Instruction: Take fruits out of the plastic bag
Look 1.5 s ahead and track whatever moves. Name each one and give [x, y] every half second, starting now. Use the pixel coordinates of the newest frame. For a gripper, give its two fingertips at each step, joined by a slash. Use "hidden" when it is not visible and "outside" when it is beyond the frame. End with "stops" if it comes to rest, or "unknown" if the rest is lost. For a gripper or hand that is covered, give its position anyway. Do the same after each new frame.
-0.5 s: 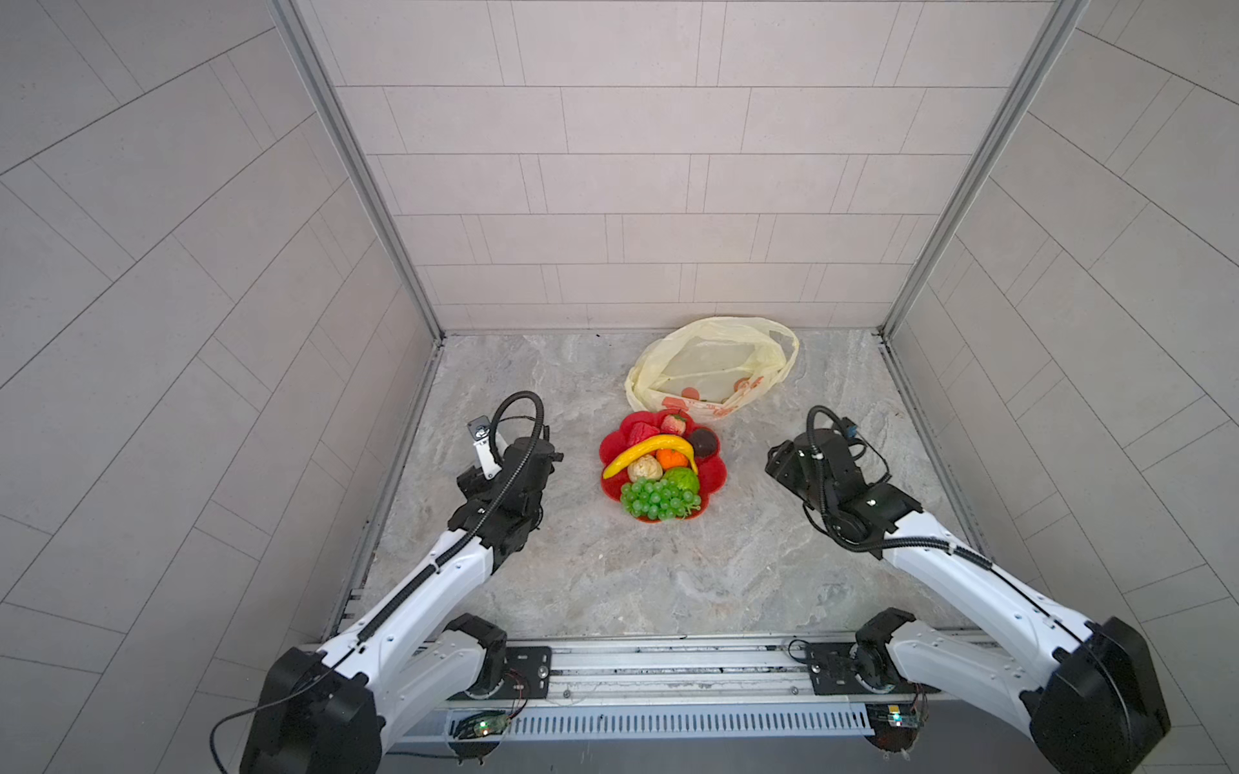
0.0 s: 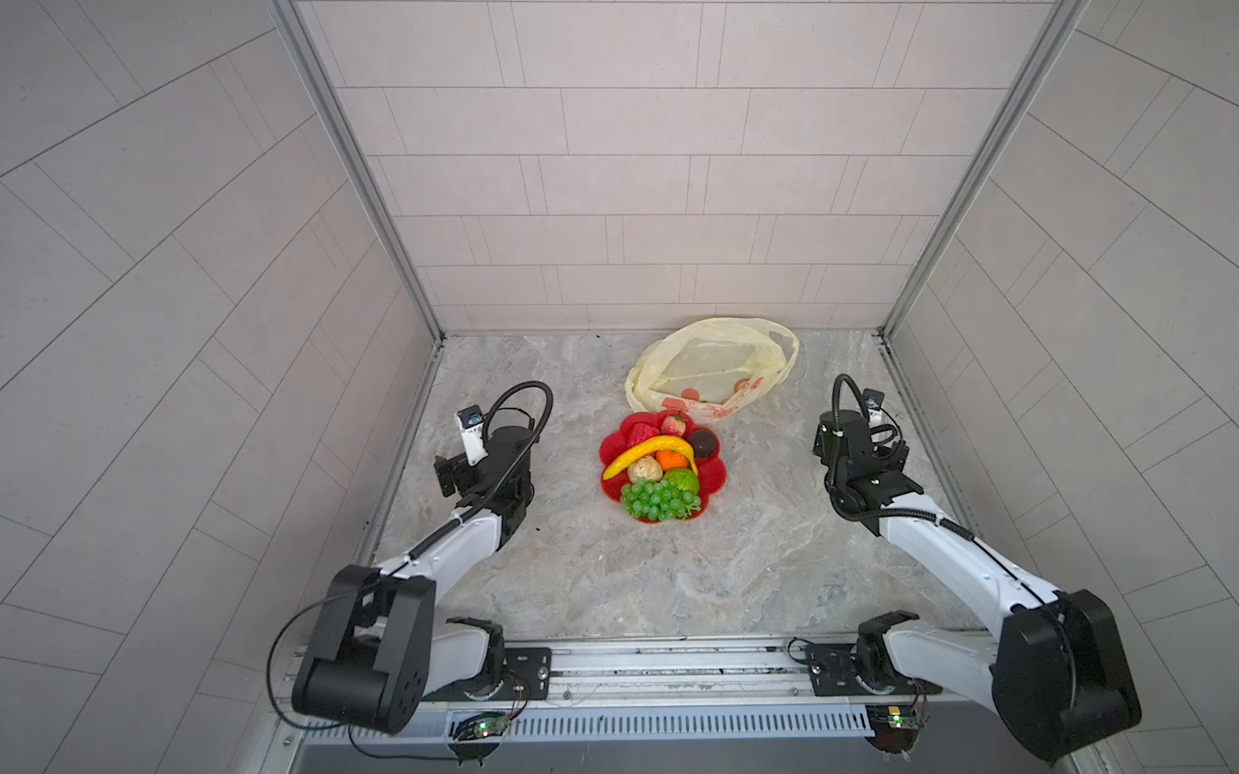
right gripper: [827, 439]/[869, 447] [815, 457]/[858, 464] [809, 456]/[853, 461] [803, 455]/[848, 457]

